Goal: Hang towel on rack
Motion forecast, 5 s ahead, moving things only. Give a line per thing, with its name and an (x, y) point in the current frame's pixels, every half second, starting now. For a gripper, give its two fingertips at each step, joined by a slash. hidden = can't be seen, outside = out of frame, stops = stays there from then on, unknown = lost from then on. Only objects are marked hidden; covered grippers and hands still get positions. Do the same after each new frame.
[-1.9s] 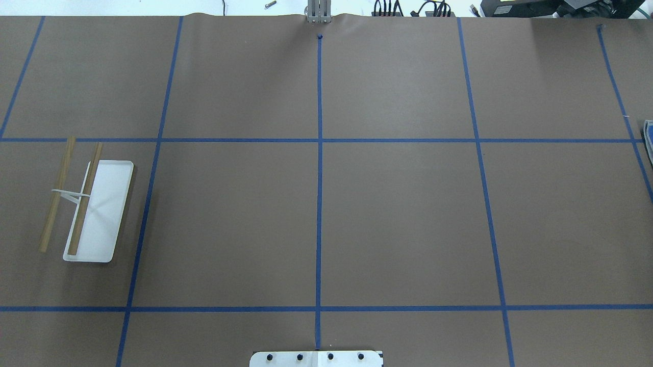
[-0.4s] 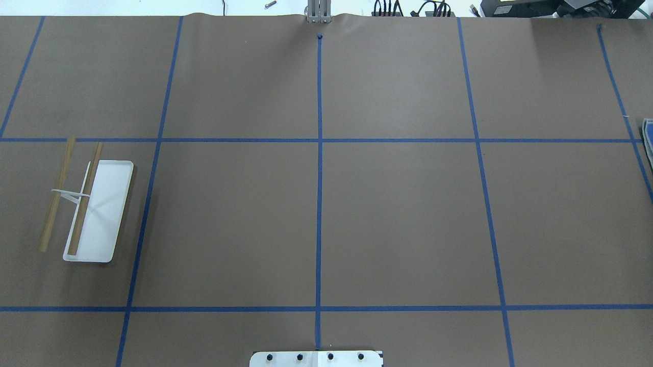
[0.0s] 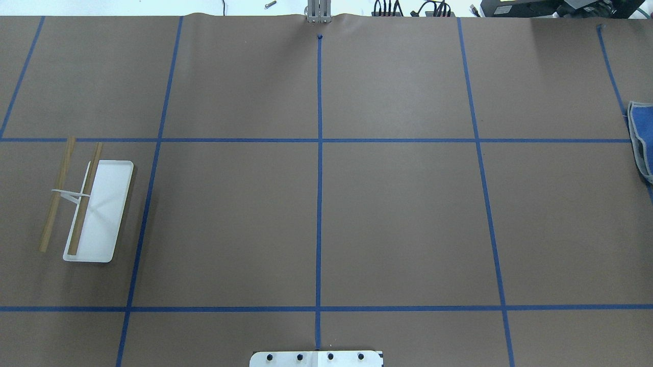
blue towel: (643, 138) (638, 124) (579, 106) (513, 88) (455, 86) (412, 106) (381, 129) (363, 143) (365, 146) (363, 148) (358, 146)
robot's left gripper: outside outside outside (45, 77)/(85, 58) (170, 99)/(205, 67) (251, 127)/(277, 87) (300, 141)/(325, 97) (307, 138)/(331, 93) (309, 134)/(333, 88) (313, 131)/(337, 85) (324, 123)/(336, 100)
robot's right gripper: outside outside (604, 59)/(605, 59) (529, 37)/(529, 38) (463, 55)/(464, 56) (414, 77)/(415, 78) (364, 108)/(365, 108) (356, 117)/(357, 117) (357, 121)/(358, 122) (354, 125)/(355, 126) (352, 125)/(352, 125)

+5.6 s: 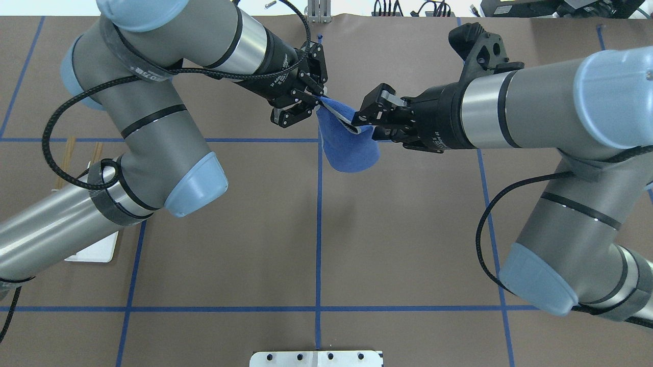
blue towel: (347, 138) (308, 149) (250, 146) (188, 144) (125, 156) (86, 175) (69, 180) (61, 180) (71, 182) (83, 183) (83, 183)
robot's left gripper: (328, 106)/(328, 104) (303, 115)/(304, 114) (239, 113)/(240, 112) (170, 111)/(170, 110) (104, 127)/(105, 126) (63, 150)/(64, 150) (18, 168)/(19, 167) outside outside/(10, 160) outside outside
robot's right gripper: (353, 120)/(367, 130) (420, 93)/(461, 113) (502, 103)/(548, 111) (548, 107)/(599, 113) (574, 104)/(627, 107) (599, 99)/(650, 100) (639, 103)/outside (647, 102)/outside (651, 104)/outside outside outside

